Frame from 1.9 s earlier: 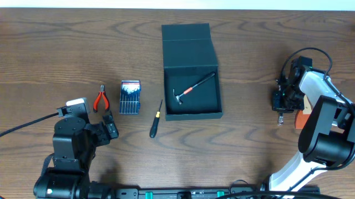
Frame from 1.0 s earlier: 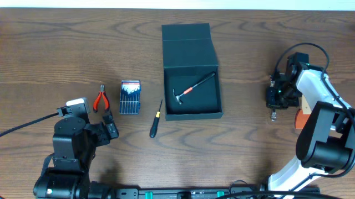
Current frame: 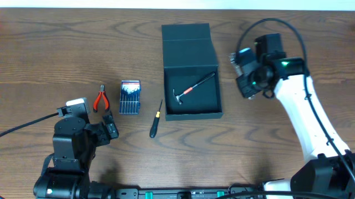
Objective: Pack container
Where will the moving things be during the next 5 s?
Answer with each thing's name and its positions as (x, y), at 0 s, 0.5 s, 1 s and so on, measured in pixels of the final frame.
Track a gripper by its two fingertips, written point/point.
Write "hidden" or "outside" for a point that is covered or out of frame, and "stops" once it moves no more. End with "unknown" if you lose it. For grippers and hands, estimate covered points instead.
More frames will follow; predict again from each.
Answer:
silver wrench: (241, 76) (204, 85) (191, 93) (191, 98) (192, 102) stops
right gripper: (240, 81)/(246, 79) (205, 90)/(209, 85) (195, 97)/(197, 92) (194, 101)/(198, 93) (194, 101)/(200, 88) (260, 85)/(279, 80) (310, 75)/(338, 74) (300, 83)/(324, 82) (297, 88)/(318, 87) (297, 90)/(317, 89) (296, 90)/(315, 89)

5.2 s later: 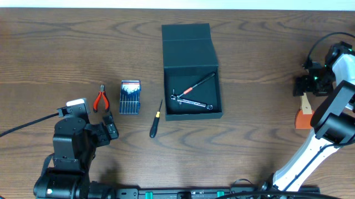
orange scraper with wooden handle: (307, 107) (307, 107) (307, 107) (307, 107) (297, 100) (264, 78) (229, 77) (196, 81) (195, 83) (195, 85) (195, 89)
right gripper: (296, 90)/(314, 88) (298, 90)/(312, 89) (300, 91)/(309, 90) (300, 91)/(308, 91) (289, 85)/(297, 84) (252, 70)/(260, 65) (217, 71)/(224, 65) (184, 77)/(189, 71) (183, 79)/(188, 73) (183, 80)/(187, 74) (183, 84)/(187, 77)

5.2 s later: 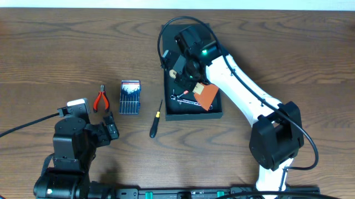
orange scraper with wooden handle: (195, 90) (196, 97) (192, 100) stops
left gripper: (78, 122)/(109, 114) (78, 122)/(109, 114) (78, 122)/(109, 114) (95, 111)/(127, 110) (118, 101)/(149, 107) (136, 107)/(160, 115) (141, 113)/(163, 121) (143, 115)/(163, 123) (146, 117)/(162, 123) (151, 117)/(156, 120) (150, 117)/(155, 120)
right gripper: (183, 85)/(187, 78) (184, 93)/(188, 86) (181, 99)/(186, 89) (228, 51)/(249, 42) (283, 34)/(315, 35) (286, 37)/(317, 39) (284, 40)/(315, 43) (283, 43)/(314, 45) stops

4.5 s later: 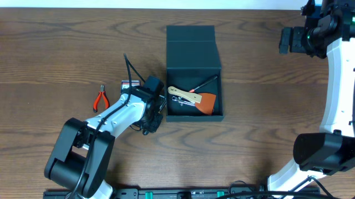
black and yellow screwdriver: (155, 118) (154, 118) (151, 121) (154, 95) (173, 79) (194, 81) (197, 89) stops
left gripper: (151, 117)/(156, 120) (150, 117)/(155, 120) (148, 119)/(153, 122) (148, 100)/(153, 104) (163, 88)/(167, 92) (183, 86)/(187, 90) (185, 88)/(190, 94) (170, 87)/(179, 92) (142, 83)/(159, 86) (114, 79)/(139, 80) (117, 83)/(141, 84)

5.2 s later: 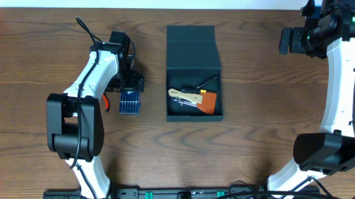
blue precision screwdriver set: (130, 97) (130, 97) (130, 97) (130, 97) (129, 98) (128, 98) (127, 98) (125, 92) (152, 71) (192, 92) (189, 97)
left gripper: (118, 84)/(142, 85) (119, 88)/(143, 89) (119, 91)/(143, 92) (119, 92)/(142, 93) (118, 93)/(140, 94) (118, 93)/(138, 94) (117, 93)/(137, 94) (115, 87)/(136, 88) (139, 72)/(161, 79) (183, 86)/(197, 102) (180, 89)/(196, 107)

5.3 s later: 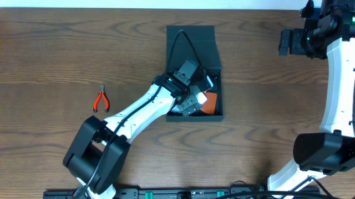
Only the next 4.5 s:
left gripper: (179, 91)/(195, 109) (133, 82)/(161, 94) (103, 82)/(135, 87) (102, 89)/(130, 89) (100, 94)/(128, 92) (98, 98)/(128, 95) (98, 99)/(127, 96) (98, 99)/(127, 97) (98, 100)/(124, 98) (100, 100)/(112, 99)

